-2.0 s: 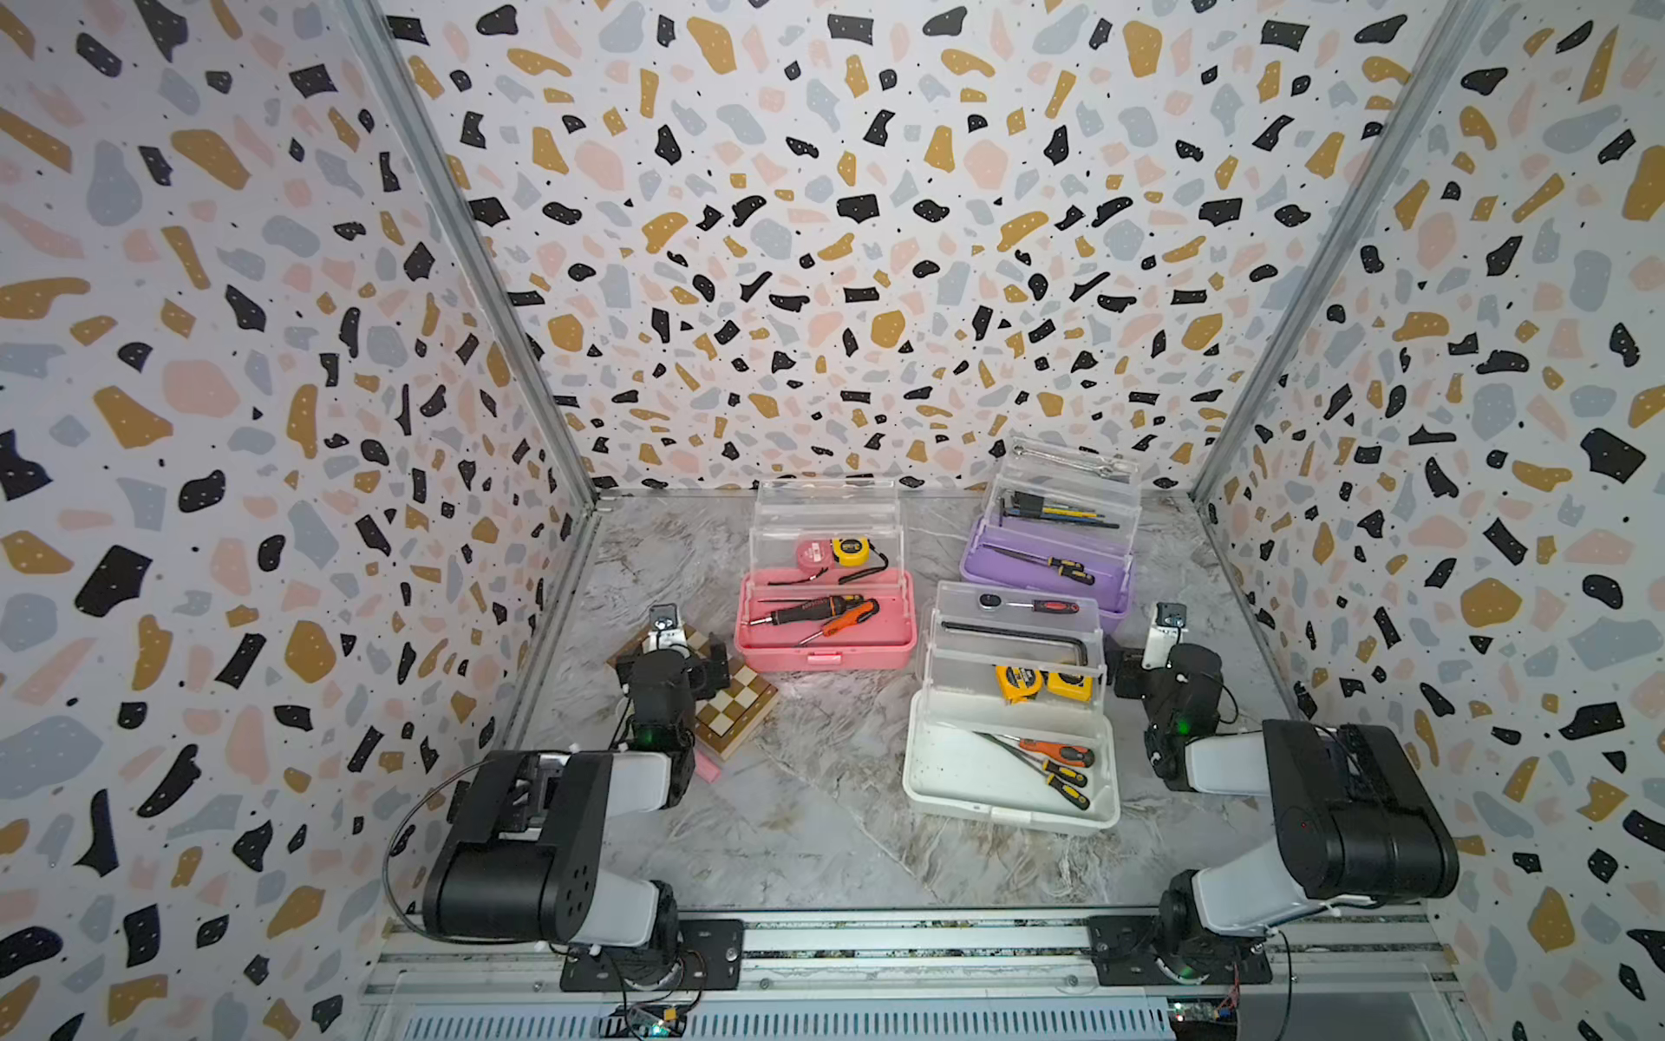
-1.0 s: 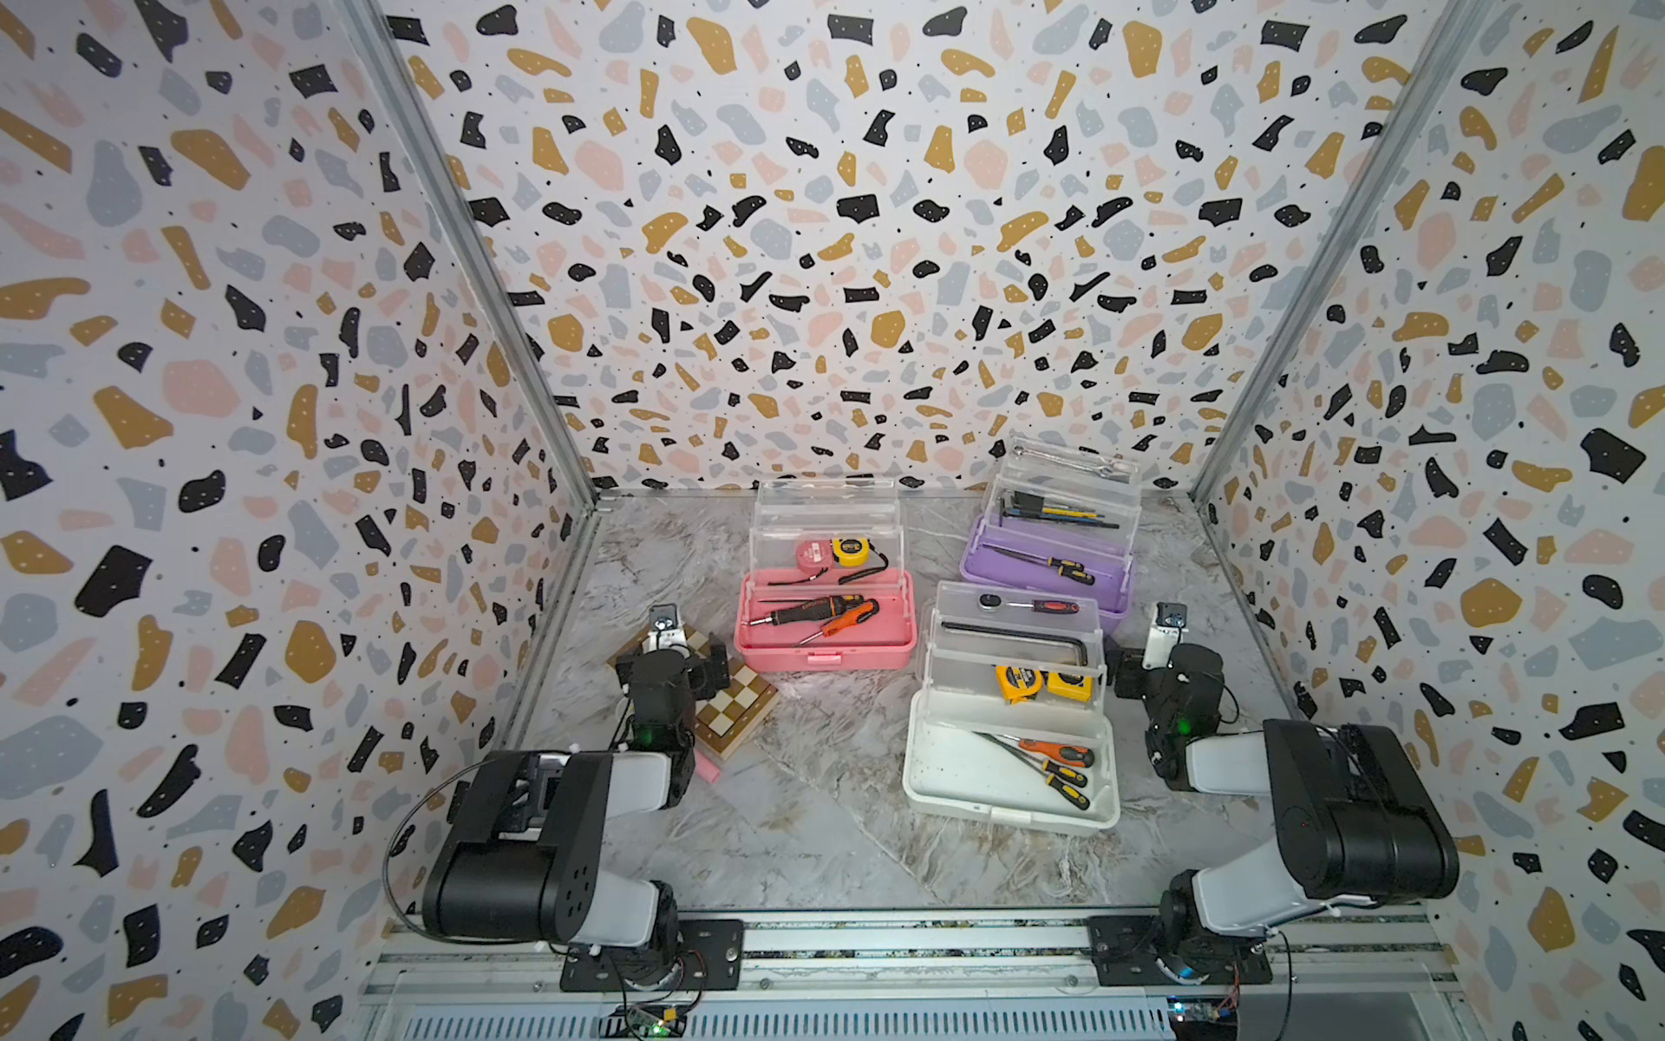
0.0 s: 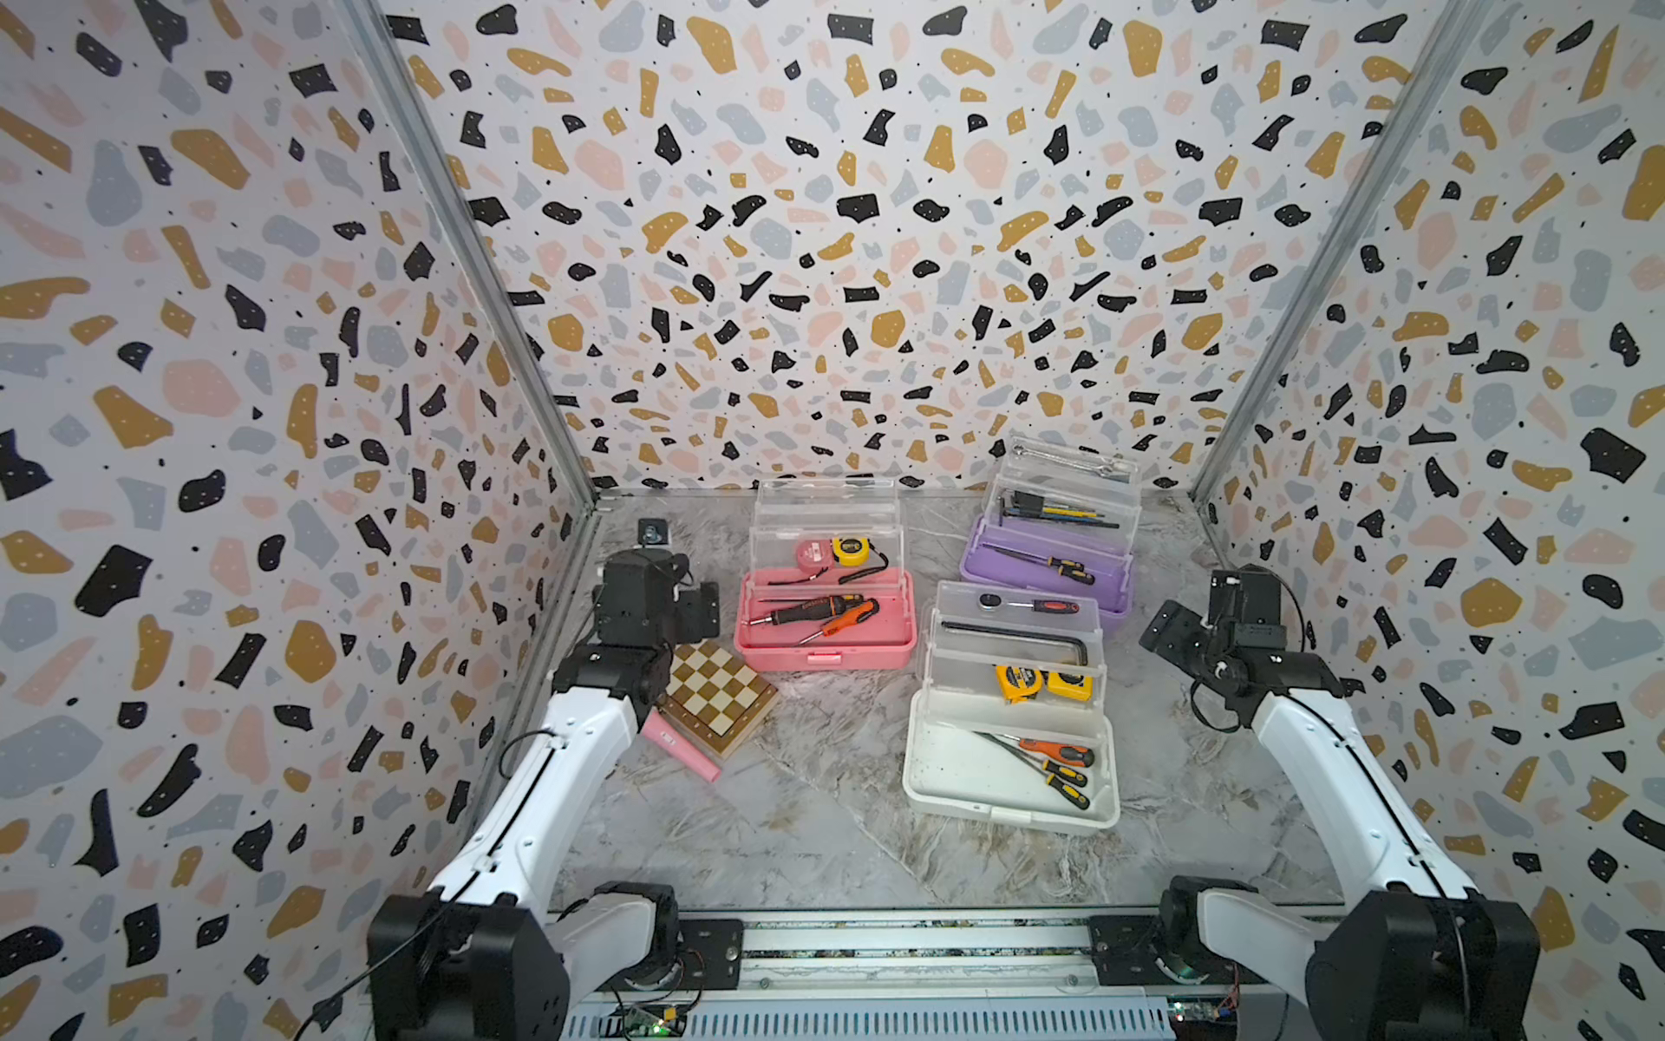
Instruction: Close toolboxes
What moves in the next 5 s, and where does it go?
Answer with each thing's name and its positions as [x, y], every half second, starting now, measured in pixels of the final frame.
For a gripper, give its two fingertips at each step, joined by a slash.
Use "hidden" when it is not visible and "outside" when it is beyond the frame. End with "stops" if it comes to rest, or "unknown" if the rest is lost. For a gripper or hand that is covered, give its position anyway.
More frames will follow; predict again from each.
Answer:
white toolbox: [1012, 708] [1012, 708] [1012, 708] [1015, 700] [1007, 700] [999, 700] [999, 700] [1002, 700] [981, 703] [952, 708] [946, 705]
pink toolbox: [827, 580] [827, 580] [827, 580] [827, 575] [809, 547] [796, 534] stops
left gripper: [624, 583]/[713, 583] [720, 622]/[778, 640] [861, 651]/[895, 679] [921, 604]/[952, 632] [874, 567]/[903, 591] [837, 549]/[863, 576] [832, 556]/[858, 584] [832, 575]/[858, 606] [804, 593]/[835, 622] [794, 601]/[827, 630] [785, 598]/[822, 627]
right gripper: [1155, 609]/[1210, 632] [1097, 681]/[1140, 688] [1108, 752]/[1142, 747] [1103, 757]/[1132, 750] [1090, 755]/[1119, 744] [1079, 755]/[1107, 747] [1067, 766]/[1095, 755] [1067, 776]/[1085, 752] [1061, 773]/[1077, 747] [1038, 750]/[1046, 721] [1041, 756]/[1051, 726]

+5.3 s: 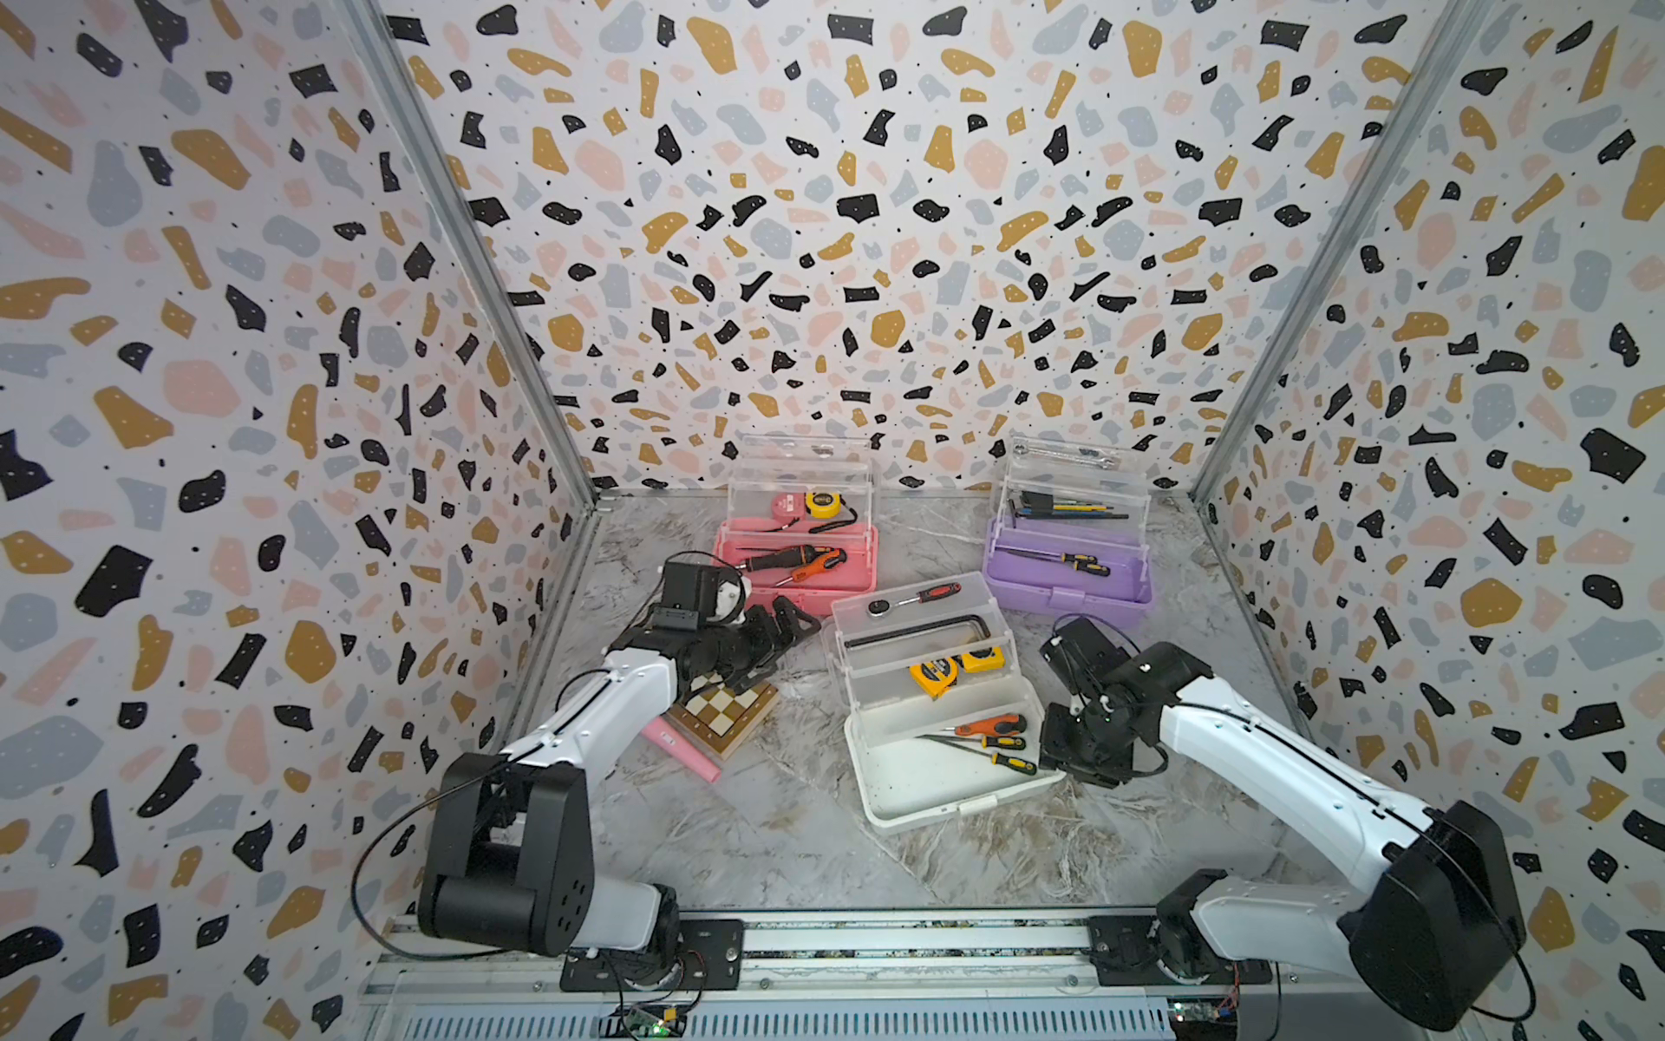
white toolbox: [942, 703] [934, 703] [928, 733] [932, 735] [937, 731] [937, 729] [930, 722] [921, 710] [912, 692] [914, 672] [919, 675]
left gripper: [781, 596]/[820, 625] [767, 596]/[807, 622] [759, 615]/[800, 637] [747, 667]/[787, 692] [758, 707]/[797, 739] [775, 701]/[805, 730] [780, 692]/[800, 722] [778, 684]/[796, 713] [784, 678]/[802, 703] [840, 699]/[858, 726] [890, 716]/[911, 741]
right gripper: [1043, 760]/[1054, 729] [1030, 755]/[1043, 731] [1050, 737]/[1058, 705] [1057, 718]/[1066, 685] [1059, 707]/[1069, 675] [1057, 727]/[1065, 696] [1048, 731]/[1060, 702] [1029, 720]/[1047, 697] [1006, 702]/[1030, 686] [986, 677]/[1010, 663] [986, 669]/[1007, 654]

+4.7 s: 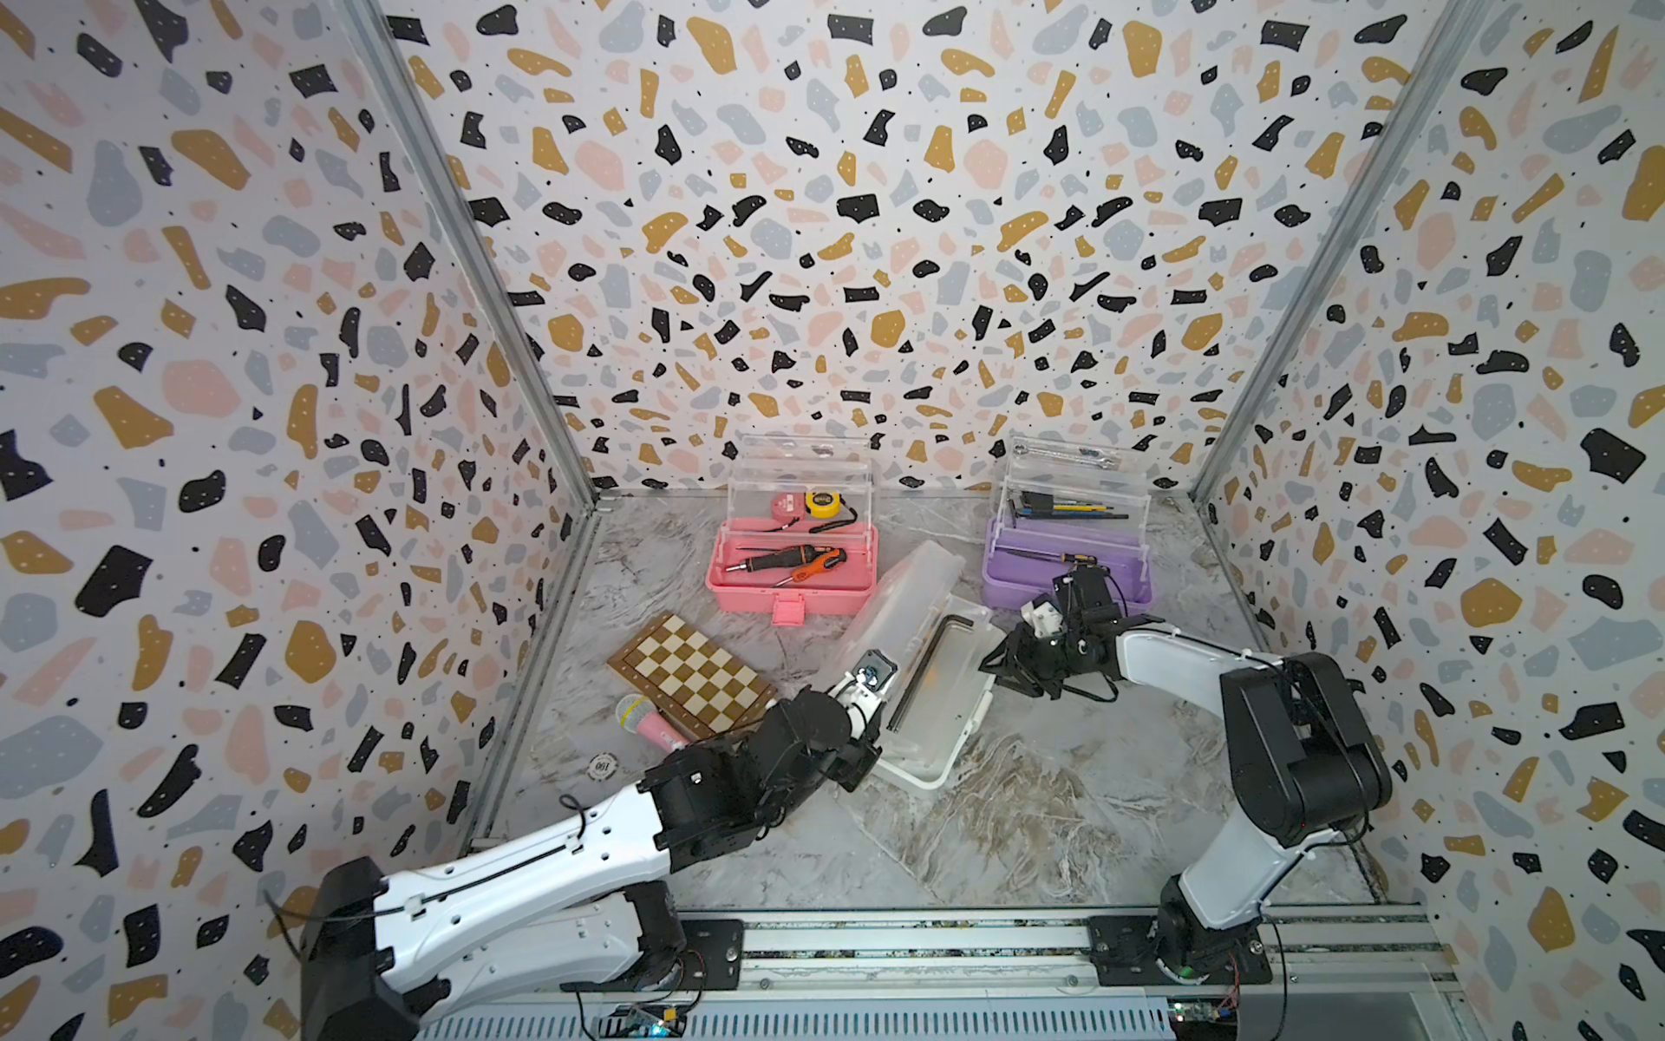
left gripper: [866, 716]/[884, 744] [905, 716]/[929, 739] [905, 654]/[921, 676] [879, 591]/[900, 617] [873, 569]/[898, 595] [873, 569]/[899, 598] [874, 574]/[900, 607] stops
right gripper: [981, 669]/[1004, 656] [989, 669]/[1009, 653] [1002, 687]/[1024, 676] [991, 716]/[1015, 703] [952, 727]/[978, 707] [943, 731]/[967, 710] [942, 733]/[963, 713] [937, 722]/[957, 702] [937, 712]/[958, 694] stops

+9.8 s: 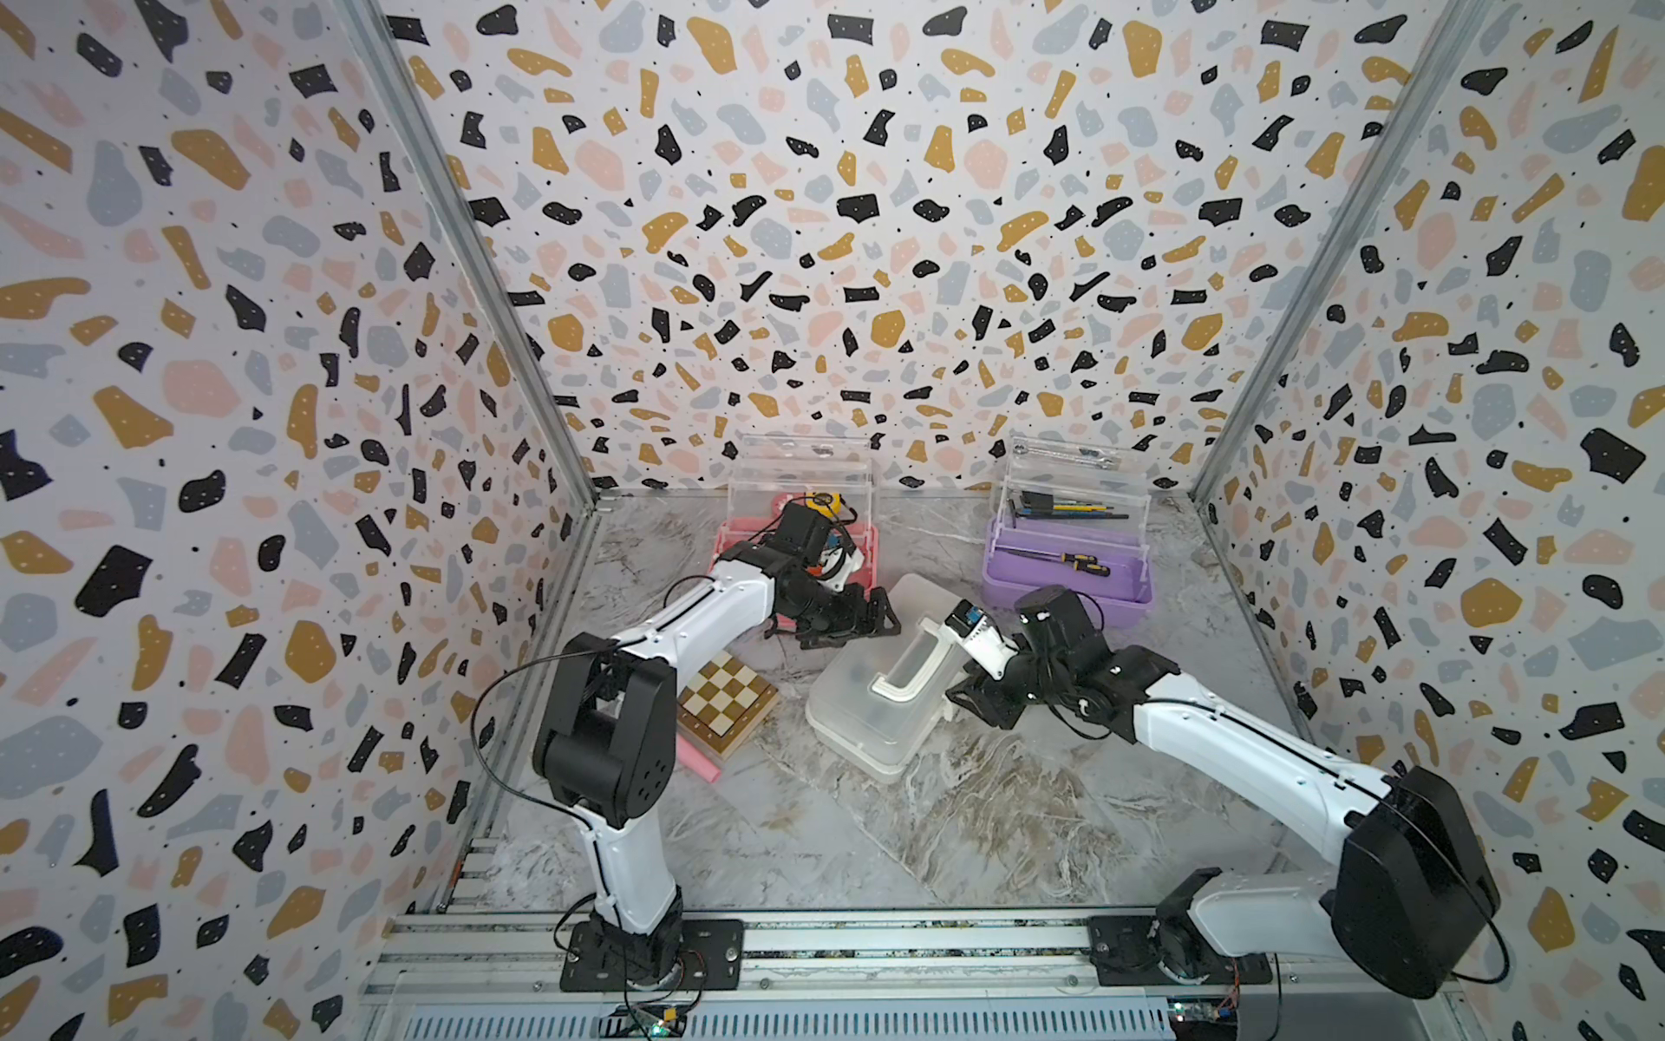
white toolbox: [895, 677] [895, 677] [895, 677] [895, 677] [895, 677] [895, 677] [893, 675] [888, 669] [884, 664] [892, 666] [930, 684]
left gripper: [879, 588]/[900, 630] [874, 596]/[895, 640] [871, 596]/[892, 640] [864, 591]/[887, 635] [864, 575]/[890, 614] [860, 577]/[886, 618] [857, 586]/[883, 629] [855, 598]/[881, 640] [854, 595]/[880, 633] [862, 599]/[889, 637] [896, 622]/[926, 665]
right gripper: [947, 695]/[968, 677] [955, 718]/[976, 697] [946, 706]/[969, 686] [942, 697]/[965, 679] [960, 667]/[979, 656] [960, 686]/[946, 656] [958, 697]/[925, 656] [952, 694]/[921, 653] [944, 686]/[914, 645] [948, 684]/[917, 645] [976, 695]/[949, 664]

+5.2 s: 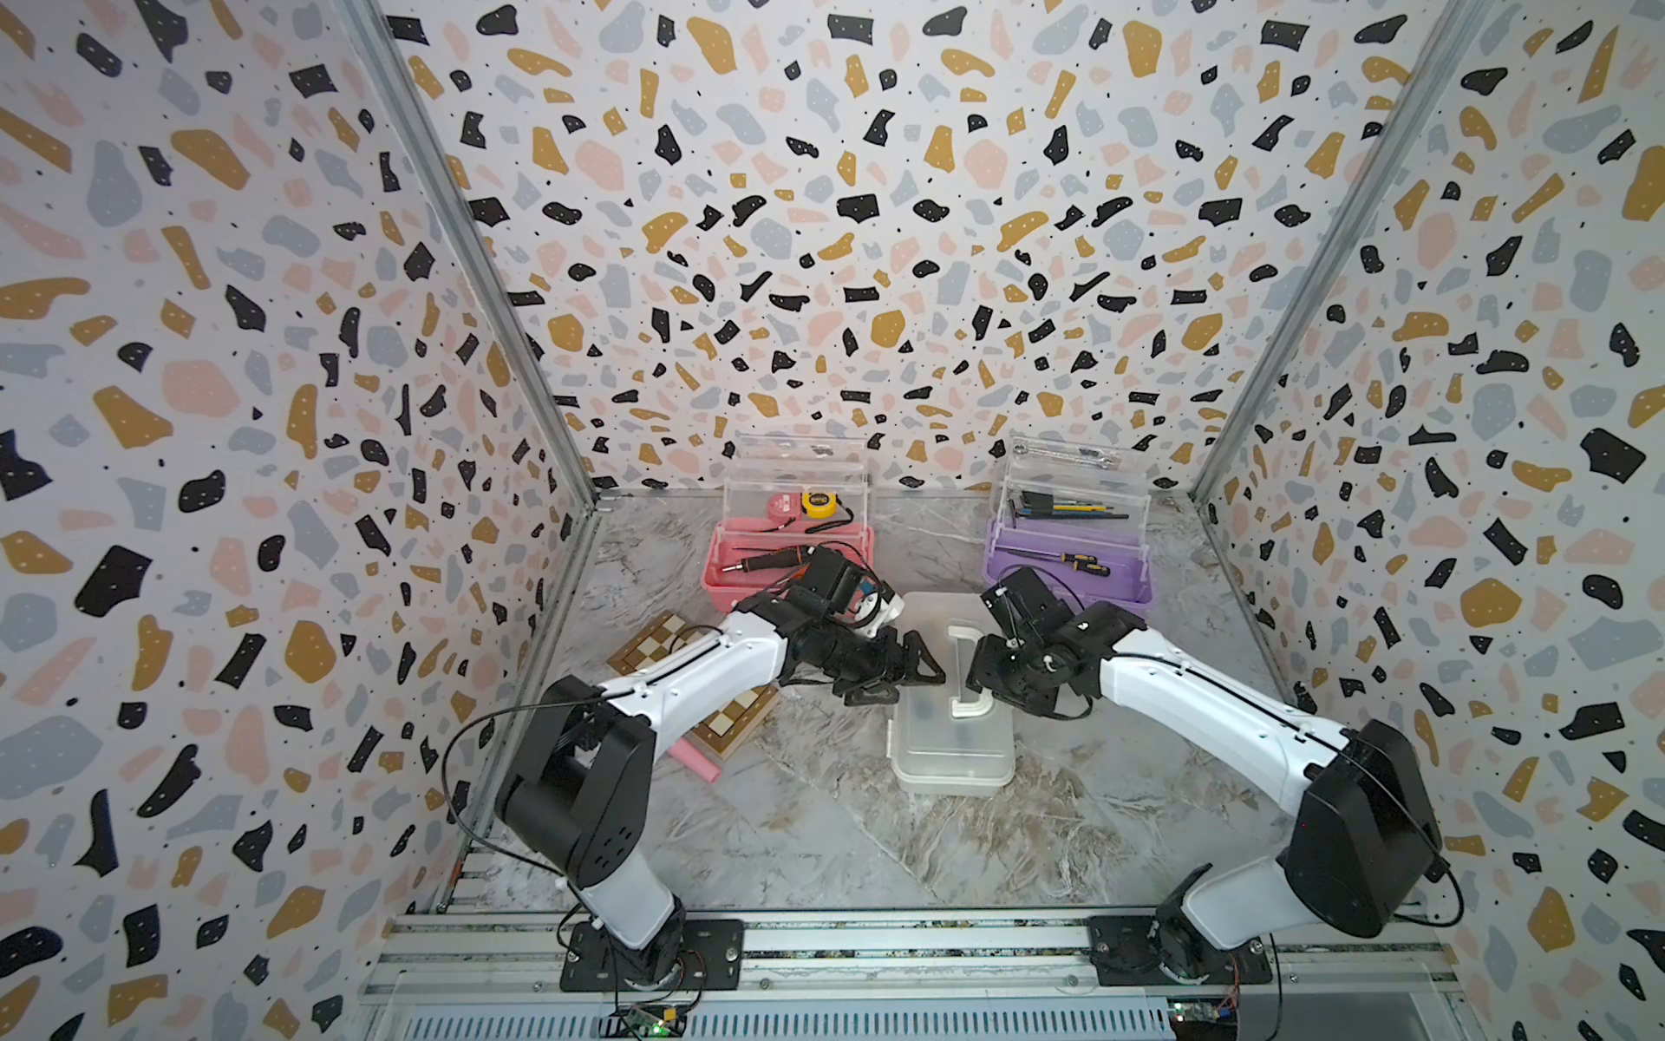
white toolbox: [950, 692] [968, 695] [981, 700] [983, 697] [1083, 713] [1136, 716] stops
pink toolbox: [791, 534] [791, 534] [791, 534] [791, 534] [791, 534] [791, 534] [791, 534] [794, 536] [856, 583] [882, 594] [892, 599]
left gripper: [913, 632]/[944, 679] [869, 591]/[908, 630] [853, 580]/[892, 617] [845, 573]/[884, 612] [837, 568]/[878, 605] [837, 544]/[875, 577] [853, 518]/[879, 549] [898, 552]/[908, 588] [970, 588]/[989, 627] [894, 527]/[927, 562] [809, 534]/[851, 565]
right gripper: [989, 700]/[968, 674] [1012, 703]/[1015, 669] [1002, 682]/[1004, 643] [1007, 684]/[1004, 645] [1109, 702]/[1115, 665] [1173, 678]/[1149, 650] [1171, 648]/[1137, 617] [1147, 632]/[1111, 606] [1134, 635]/[1095, 612] [1069, 665]/[1038, 639] [1015, 679]/[986, 653]

